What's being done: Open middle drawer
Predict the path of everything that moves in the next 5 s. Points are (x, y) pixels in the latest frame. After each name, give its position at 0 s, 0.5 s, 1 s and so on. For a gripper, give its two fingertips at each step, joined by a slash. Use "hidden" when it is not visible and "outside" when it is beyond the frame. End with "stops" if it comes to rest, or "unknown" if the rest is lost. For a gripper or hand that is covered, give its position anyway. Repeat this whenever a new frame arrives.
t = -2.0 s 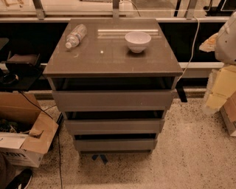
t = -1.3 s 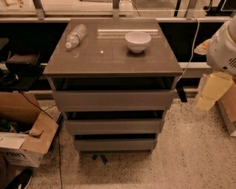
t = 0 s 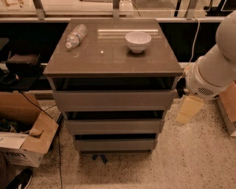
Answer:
robot gripper: (184, 70)/(178, 124) (178, 79)/(169, 127) (173, 85)/(164, 131) (169, 89)/(160, 135) (164, 94)/(156, 138) (159, 99)/(152, 141) (155, 103)/(147, 144) (152, 110)/(142, 147) (151, 112)/(142, 149) (149, 115)/(141, 151) (149, 116)/(141, 152)

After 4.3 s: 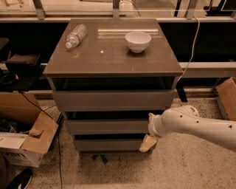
robot gripper: (149, 114)/(142, 151) (149, 116)/(141, 152) (149, 118)/(140, 152) (147, 118)/(138, 151) (143, 116)/(134, 147) (139, 114)/(131, 144) (138, 114)/(128, 141) (136, 117)/(130, 132) (135, 118)/(132, 127) stops

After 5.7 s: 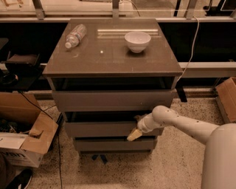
gray drawer: (114, 126) (114, 127) (114, 128) (114, 128) (114, 129) (114, 130) (114, 131) (114, 131) (114, 132) stops
robot gripper: (135, 117)/(129, 140) (139, 120)/(130, 146) (139, 122)/(131, 146) (139, 123)/(132, 142) (139, 124)/(133, 138) (140, 127)/(134, 150) (140, 129)/(134, 162) (140, 130)/(133, 155) (139, 132)/(135, 152) (139, 134)/(135, 162) (140, 133)/(135, 165)

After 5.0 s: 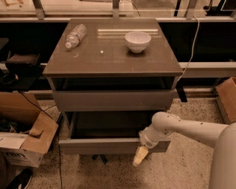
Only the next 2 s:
gray drawer: (115, 134) (115, 135) (115, 137) (115, 139) (115, 141)
robot gripper: (140, 133)/(135, 165) (141, 137)/(136, 169) (141, 141)/(136, 164) (141, 143)/(137, 169) (140, 144)/(138, 174)

